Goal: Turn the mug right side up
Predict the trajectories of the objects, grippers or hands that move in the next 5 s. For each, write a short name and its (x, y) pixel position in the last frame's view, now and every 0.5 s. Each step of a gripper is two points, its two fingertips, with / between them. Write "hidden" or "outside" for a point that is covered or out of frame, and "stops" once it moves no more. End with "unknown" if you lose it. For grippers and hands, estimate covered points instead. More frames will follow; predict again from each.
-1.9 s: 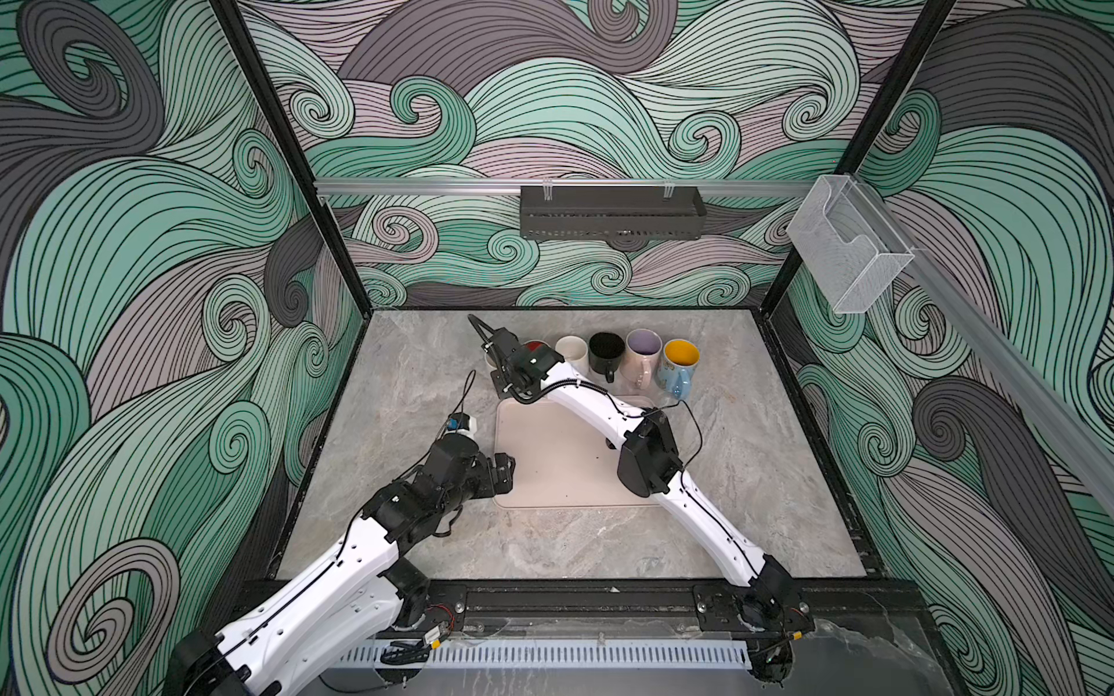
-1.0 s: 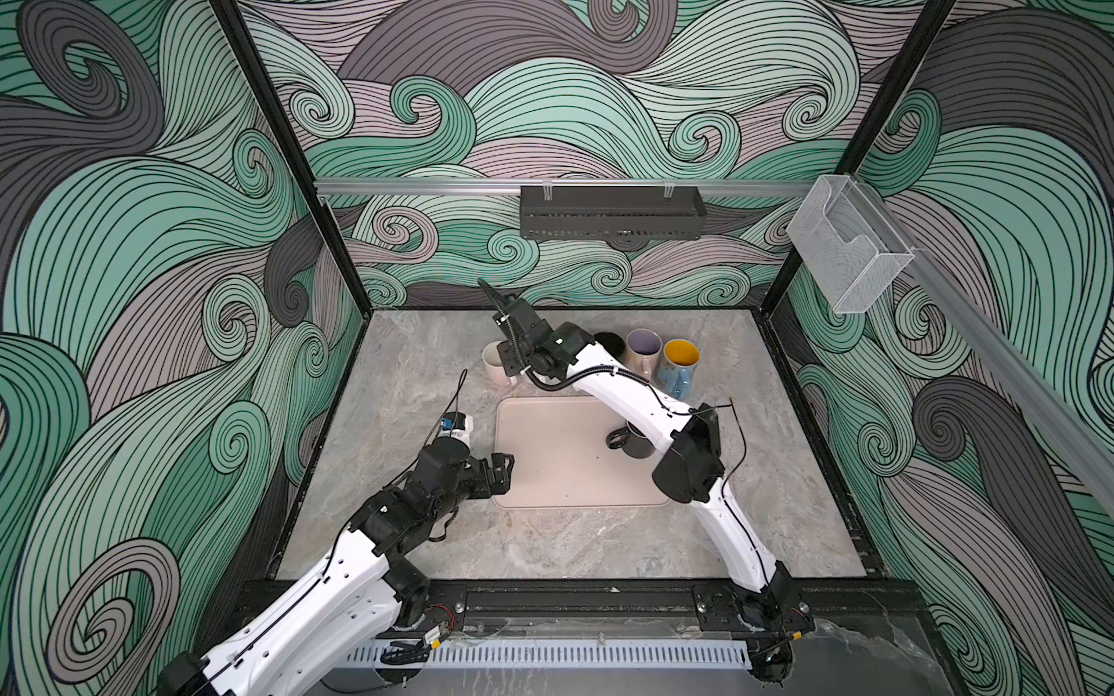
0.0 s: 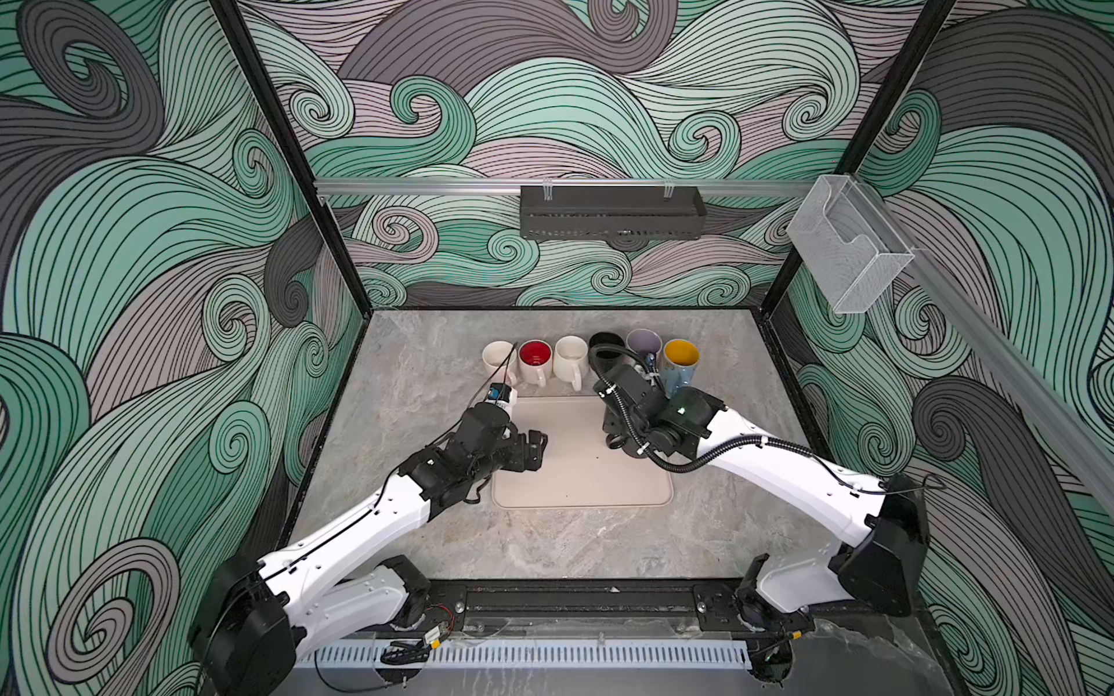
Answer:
black mug: (635, 438) (635, 438) hidden hidden (635, 438) (635, 438) (635, 438) (636, 438) (633, 432) (602, 397) (568, 373)
robot's right gripper: (612, 410)/(632, 414) (618, 428)/(637, 442) (603, 429)/(620, 445) (609, 429)/(623, 444) (624, 441)/(641, 453) (631, 453)/(648, 460) (640, 450)/(647, 451) (634, 450)/(646, 451) (639, 450)/(645, 450) (613, 419)/(618, 419) (568, 397)/(570, 397)

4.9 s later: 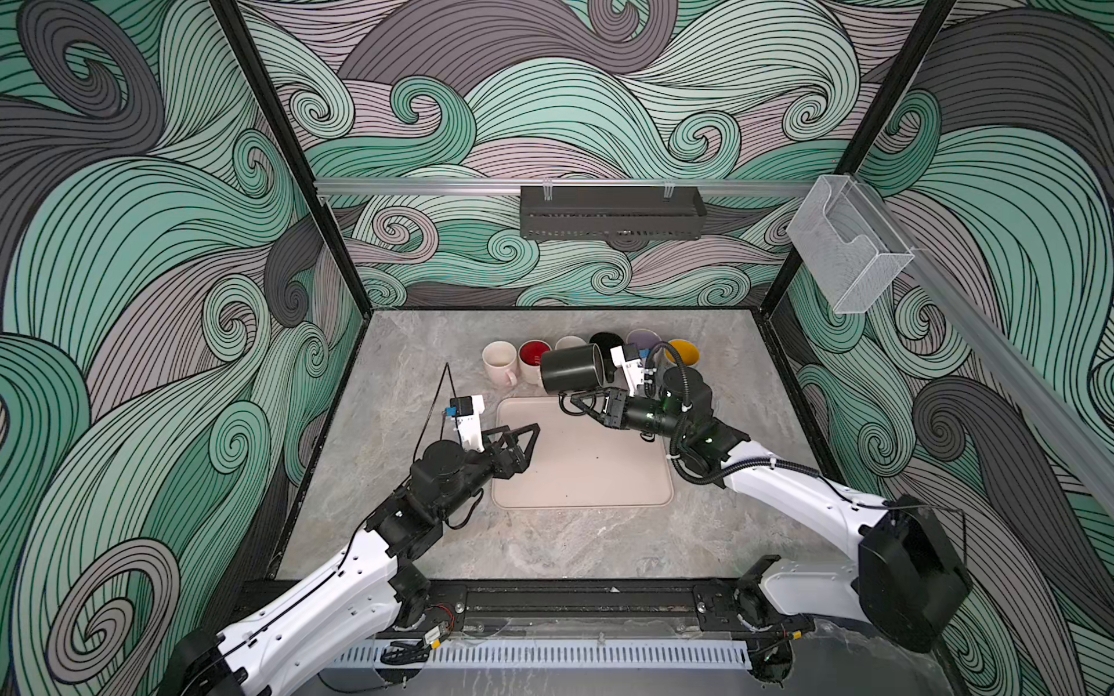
black mug: (571, 372) (551, 375) (544, 377) (531, 381) (525, 383) stops
robot's left gripper: (509, 428)/(538, 427) (505, 410)/(521, 408) (522, 403)/(531, 404) (531, 407)/(536, 407) (530, 405)/(533, 405) (518, 410)/(523, 410) stops
robot's right gripper: (573, 399)/(575, 400) (554, 399)/(554, 399) (547, 408)/(547, 409) (536, 413)/(536, 413) (531, 411)/(531, 411) stops

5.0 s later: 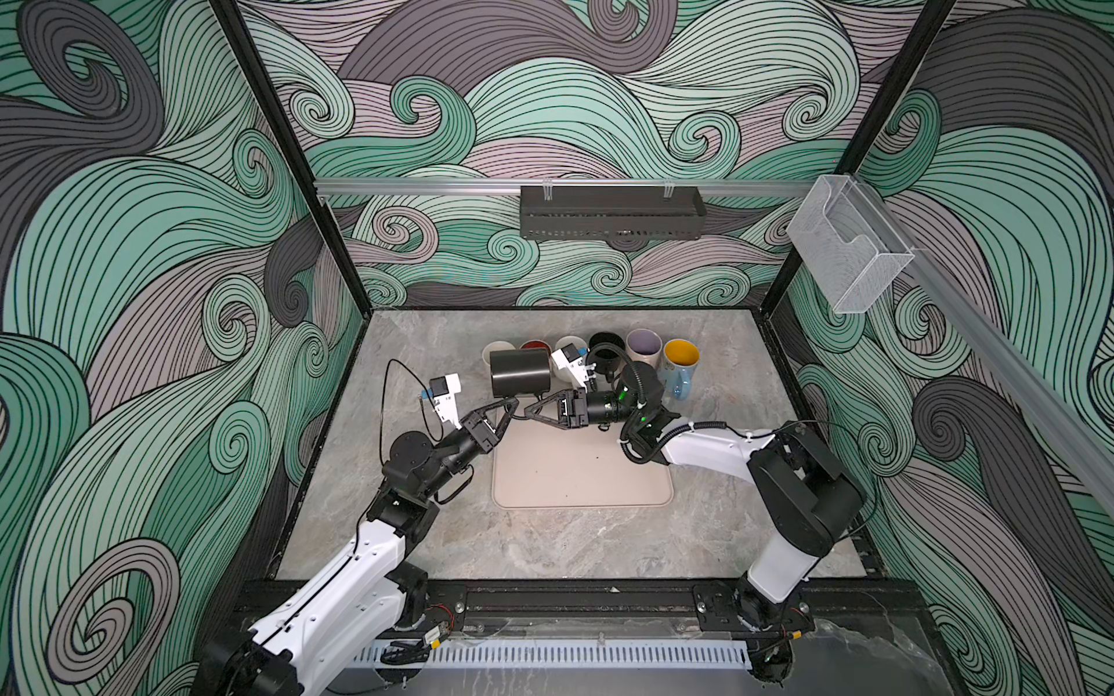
black mug: (520, 376) (513, 371) (508, 376) (494, 374) (479, 350) (468, 338) (441, 348) (447, 363) (455, 367) (463, 366) (468, 367)
robot's left gripper: (516, 403)/(518, 402) (518, 398)/(521, 396) (513, 403)/(515, 403) (503, 401)/(506, 401) (473, 364)/(481, 363) (463, 361)/(471, 362) (435, 371)/(442, 369) (447, 390)/(454, 388) (455, 388)/(461, 387) (466, 384)/(472, 383) (469, 388)/(475, 387)
robot's right gripper: (525, 413)/(525, 413) (516, 411)/(516, 411) (514, 420)/(514, 420) (519, 432)/(517, 432) (537, 426)/(540, 426) (563, 422)/(570, 420) (573, 423)/(581, 422) stops

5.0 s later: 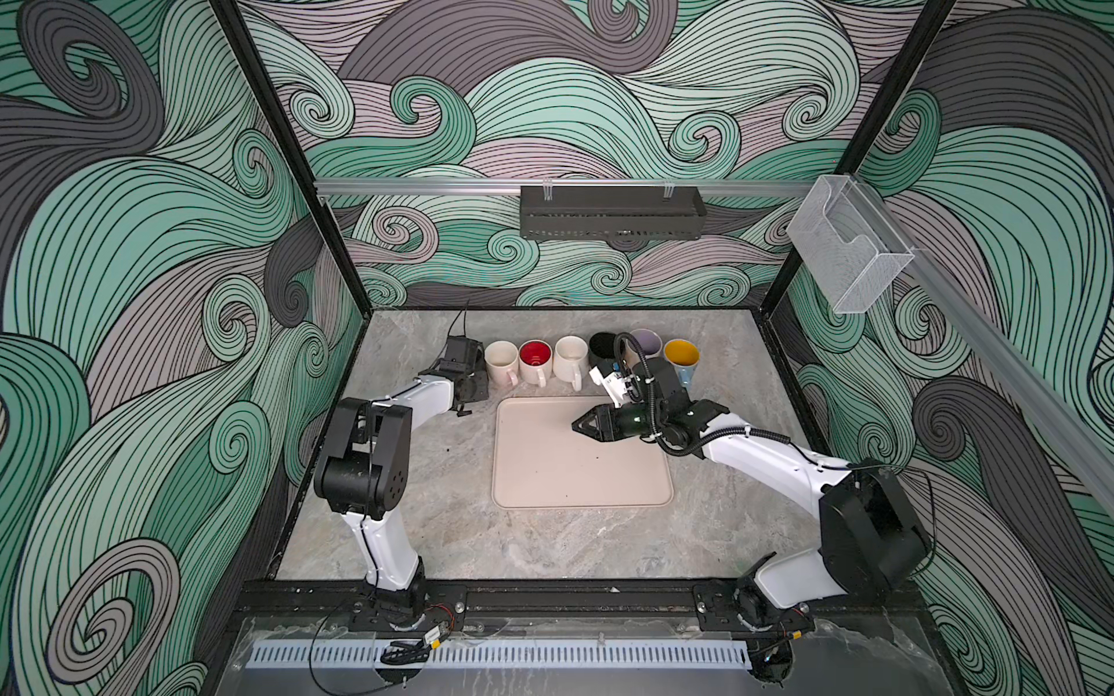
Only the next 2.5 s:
robot's left gripper: (469, 388)/(475, 387) (463, 382)/(485, 380) (436, 362)/(480, 357) (399, 426)/(446, 418) (394, 418)/(437, 410) (402, 400)/(443, 394)
robot's right gripper: (573, 427)/(581, 425) (576, 428)/(585, 426) (588, 422)/(615, 415) (686, 408)/(734, 405) (696, 413)/(739, 415) (700, 395)/(742, 400)

